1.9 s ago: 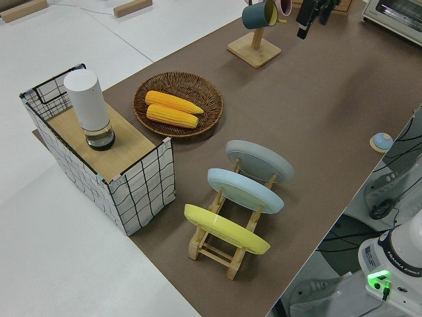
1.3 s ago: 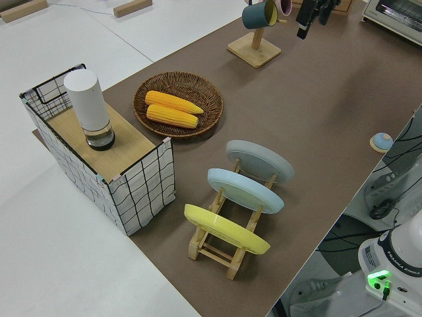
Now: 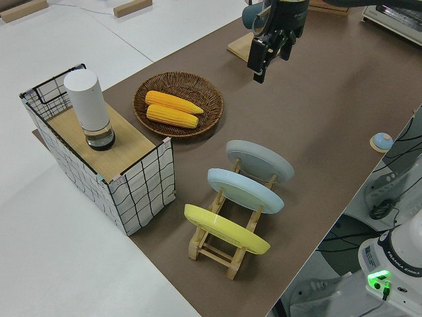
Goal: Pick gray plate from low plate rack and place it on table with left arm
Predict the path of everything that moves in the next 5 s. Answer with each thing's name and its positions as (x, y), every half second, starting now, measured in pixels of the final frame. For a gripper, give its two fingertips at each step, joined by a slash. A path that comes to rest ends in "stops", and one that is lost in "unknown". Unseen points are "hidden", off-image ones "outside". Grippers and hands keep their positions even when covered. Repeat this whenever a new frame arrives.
gray plate: (260, 162) (260, 162) (260, 162) (260, 162) (260, 162) (260, 162) (260, 162) (261, 161) (262, 158) (263, 155) (273, 134)
robot's left gripper: (283, 58)/(260, 78) (277, 71)/(254, 90) (274, 90)/(251, 108) (273, 109)/(252, 127) (273, 125)/(252, 142) (269, 134)/(248, 151) (268, 143)/(247, 160) (264, 149)/(250, 161) (257, 156)/(255, 158) (257, 154)/(256, 155) (266, 131)/(264, 132)

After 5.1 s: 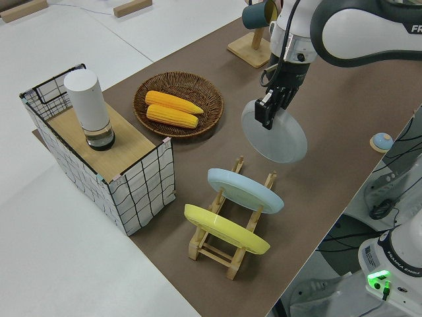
gray plate: (274, 131) (289, 114) (306, 93) (315, 84) (317, 85) (320, 85) hidden hidden hidden (313, 114) (308, 117)
robot's left gripper: (268, 127)/(267, 128) (286, 104)/(285, 105) (304, 85)/(303, 86) (315, 74)/(314, 76) (315, 79)/(314, 80) (314, 85)/(313, 87) (304, 102)/(303, 104) (298, 110)/(297, 112) (296, 116)/(295, 118) (294, 121)/(293, 122) (292, 122)/(291, 124)

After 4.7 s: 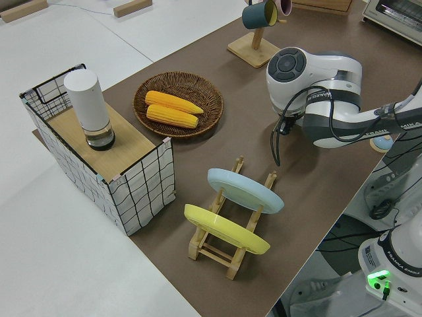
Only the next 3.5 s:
gray plate: (313, 114) (304, 120) (296, 126) (288, 131) stops
robot's left gripper: (293, 122)/(292, 123) (293, 121)/(289, 127) (298, 110)/(282, 134) (292, 107)/(273, 129) (289, 96)/(268, 115) (296, 70)/(275, 89) (300, 40)/(282, 59) (302, 42)/(284, 57)

